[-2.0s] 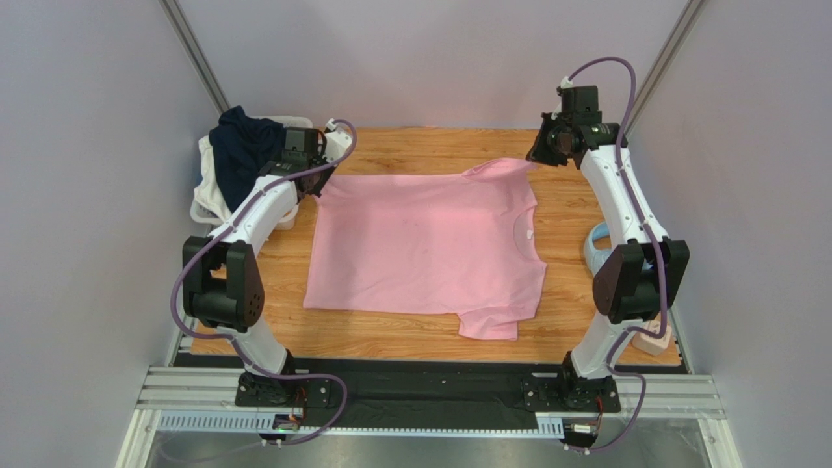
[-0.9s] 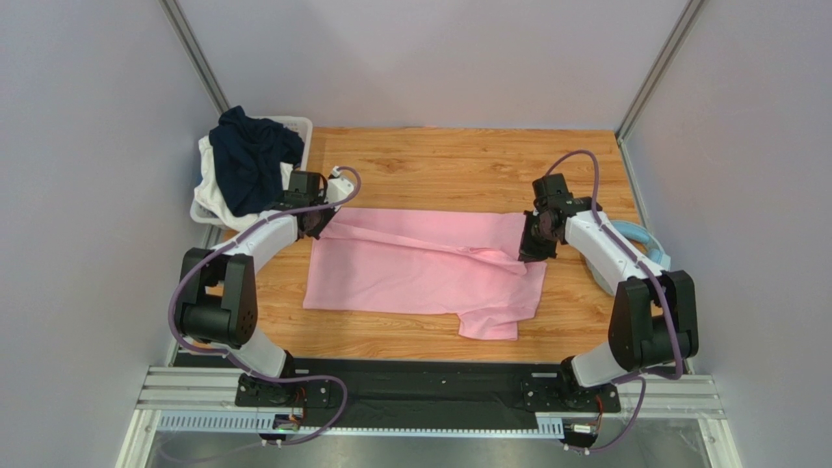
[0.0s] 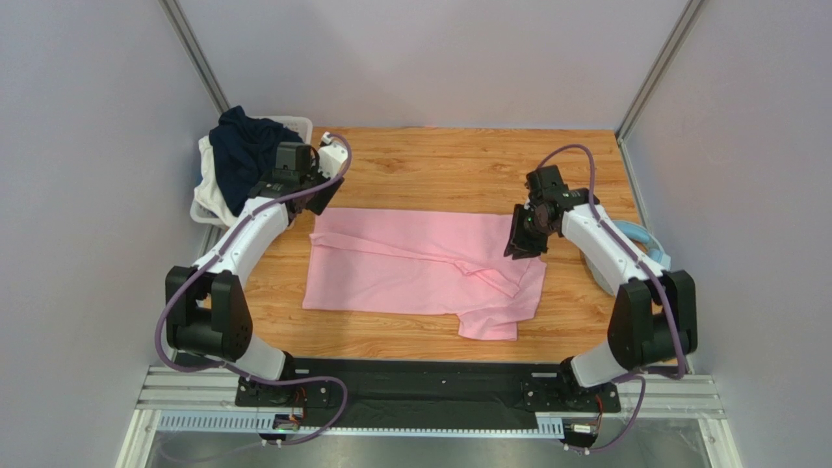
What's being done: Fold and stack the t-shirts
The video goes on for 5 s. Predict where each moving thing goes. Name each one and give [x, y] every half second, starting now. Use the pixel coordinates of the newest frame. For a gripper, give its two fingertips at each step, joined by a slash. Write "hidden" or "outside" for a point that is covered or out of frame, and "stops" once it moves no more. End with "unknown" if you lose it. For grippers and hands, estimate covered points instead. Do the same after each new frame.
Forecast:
pink t-shirt: [428, 265] [428, 265] [428, 265] [428, 265] [428, 265] [428, 265] [428, 266] [431, 264] [435, 258] [437, 252] [438, 250]
robot's left gripper: [306, 188]/[324, 200] [318, 214]/[329, 222] [316, 229]/[325, 236] [313, 250]/[321, 256] [312, 221]/[320, 227] [332, 236]/[338, 241] [326, 245]/[332, 249] [336, 234]/[342, 239] [352, 206]/[358, 210] [351, 224]/[357, 228] [341, 239]/[347, 244]
robot's right gripper: [506, 255]/[512, 257] [478, 239]/[480, 240] [470, 262]/[471, 262] [461, 283]/[462, 283] [459, 268]/[461, 268] [458, 270]/[459, 270] [485, 229]/[488, 230] [492, 240]/[493, 240] [504, 218]/[505, 219] stops

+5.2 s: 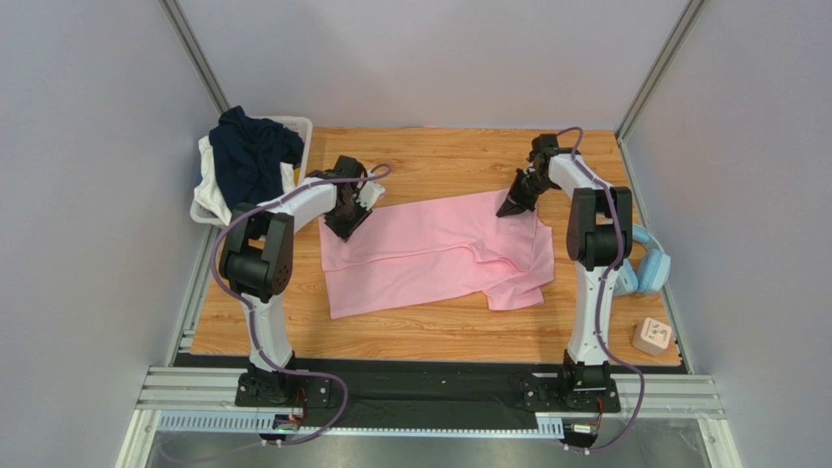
pink t-shirt: [438, 251] [446, 238] [452, 233] stops
robot's left gripper: [341, 236]/[347, 240] [349, 203]/[355, 208] [344, 193]/[349, 197] [321, 223]/[329, 229] [325, 265]/[332, 271] [329, 270]/[336, 276] [332, 263]/[338, 269] [332, 264]/[338, 269] [332, 259]/[338, 264] [331, 258]/[337, 263] [330, 264]/[339, 272]
robot's right gripper: [499, 216]/[500, 216] [511, 212]/[512, 213] [514, 196]/[524, 205] [520, 208]/[527, 212] [526, 284]/[533, 289] [531, 288]/[540, 293] [537, 294]/[547, 299] [537, 295]/[547, 300] [534, 295]/[543, 300] [535, 295]/[536, 296] [535, 296]/[536, 296]

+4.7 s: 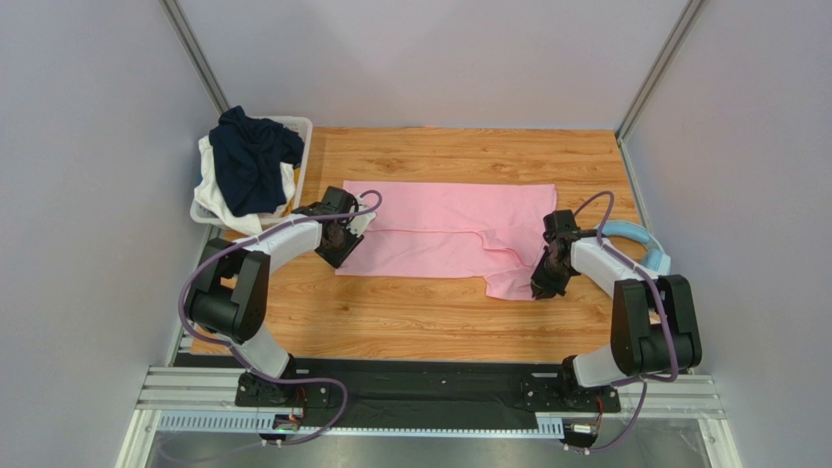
pink t-shirt: [452, 233] [451, 235] [451, 235] [451, 235] [451, 235] [451, 236] [452, 244] [454, 257] [451, 250] [443, 241] [441, 237]
robot's left gripper: [331, 258]/[339, 264] [329, 262]/[341, 272] [334, 273]/[347, 282] [335, 278]/[346, 286] [340, 278]/[342, 279] [340, 278]/[340, 278] [334, 271]/[334, 271] [328, 273]/[328, 273] [327, 261]/[327, 261] [327, 235]/[327, 235] [331, 220]/[331, 220]
robot's right gripper: [535, 296]/[536, 296] [535, 296]/[536, 296] [535, 296]/[536, 296] [535, 296]/[536, 296] [536, 297]/[536, 297] [538, 295]/[538, 295] [535, 303]/[535, 303] [541, 313]/[541, 313] [536, 270]/[536, 270] [527, 237]/[527, 237] [526, 229]/[526, 229]

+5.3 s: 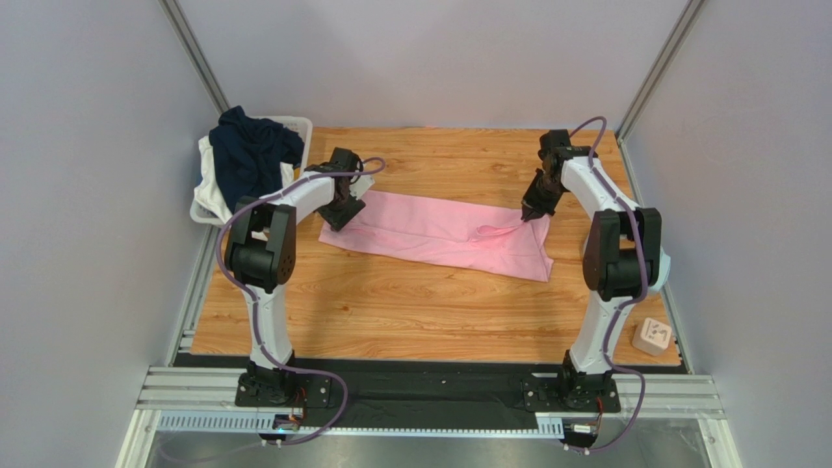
pink t-shirt: [439, 234] [440, 232] [441, 233] [439, 229] [434, 228] [431, 228] [427, 223] [426, 222] stops
robot's left gripper: [316, 212]/[333, 228] [313, 189]/[335, 208] [341, 220]/[359, 237] [340, 212]/[358, 228] [328, 221]/[347, 237] [329, 218]/[348, 233] [333, 205]/[353, 219] [329, 211]/[348, 226] [325, 211]/[337, 220] [326, 215]/[331, 220] [321, 230]/[327, 236]
robot's right gripper: [525, 219]/[525, 219] [528, 211]/[538, 216] [475, 224]/[483, 228] [468, 216]/[474, 220] [477, 204]/[483, 209] [474, 213]/[482, 219] [461, 234]/[467, 238] [463, 235]/[468, 239] [466, 238]/[470, 241] [467, 239]/[471, 242] [473, 213]/[479, 219]

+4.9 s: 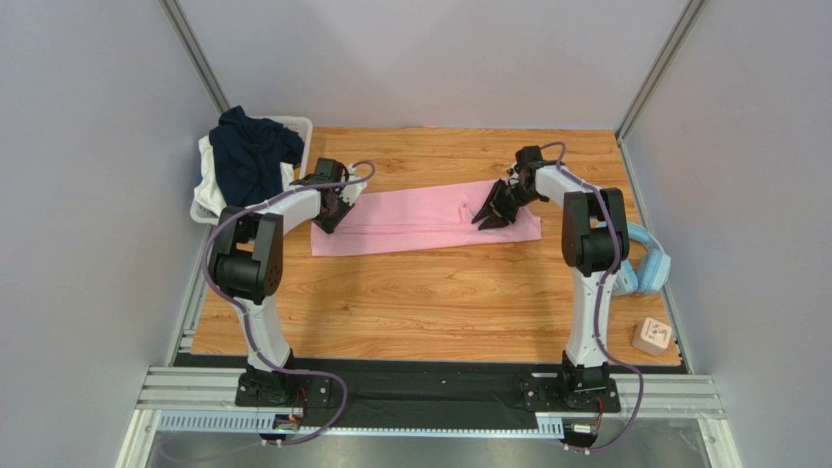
pink t-shirt: [426, 218] [415, 212] [415, 226] [421, 244] [422, 257] [422, 257] [422, 257] [423, 255] [436, 244] [446, 247] [440, 252]
robot's left gripper: [322, 225]/[328, 230] [325, 250]/[331, 255] [361, 288]/[364, 295] [377, 319]/[379, 326] [430, 294]/[432, 300] [396, 287]/[399, 292] [390, 290]/[392, 294] [376, 296]/[378, 298] [388, 308]/[388, 309] [415, 321]/[416, 321] [404, 267]/[404, 268]
robot's right gripper: [475, 223]/[481, 229] [467, 197]/[472, 205] [467, 186]/[472, 196] [478, 163]/[482, 176] [473, 163]/[479, 177] [475, 159]/[485, 171] [467, 197]/[477, 207] [471, 199]/[481, 207] [477, 178]/[485, 190] [474, 175]/[480, 186] [462, 171]/[472, 184]

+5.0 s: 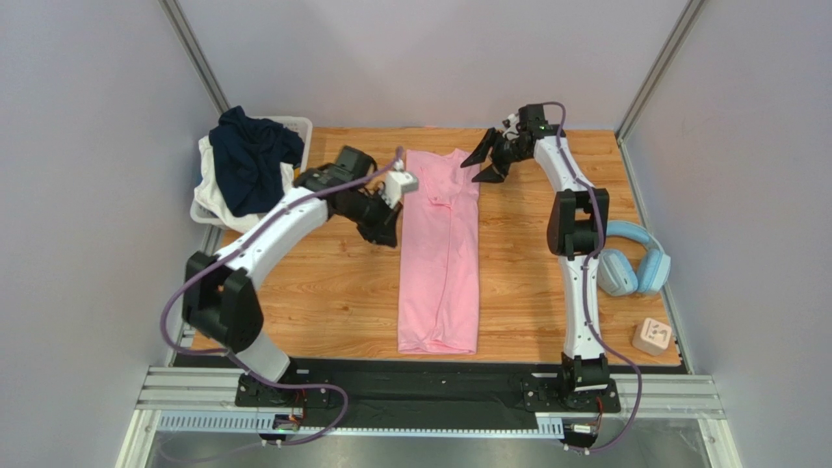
pink t-shirt: [439, 252] [439, 252] [439, 256] [434, 263] [434, 263] [433, 264] [433, 263] [435, 258] [432, 245] [432, 228] [432, 226]
robot's left gripper: [397, 246]/[398, 246] [380, 247]/[380, 247] [378, 248]/[379, 248] [377, 247]/[378, 248] [378, 256]/[378, 256] [390, 250]/[391, 251] [409, 264]/[409, 264] [415, 262]/[415, 262] [415, 243]/[416, 244] [408, 227]/[409, 227] [400, 215]/[401, 215]
robot's right gripper: [464, 166]/[474, 179] [449, 210]/[459, 222] [445, 235]/[453, 245] [438, 241]/[447, 250] [441, 269]/[452, 278] [431, 263]/[441, 270] [435, 228]/[445, 235] [443, 225]/[452, 232] [439, 216]/[447, 223] [444, 192]/[452, 202] [437, 173]/[448, 184]

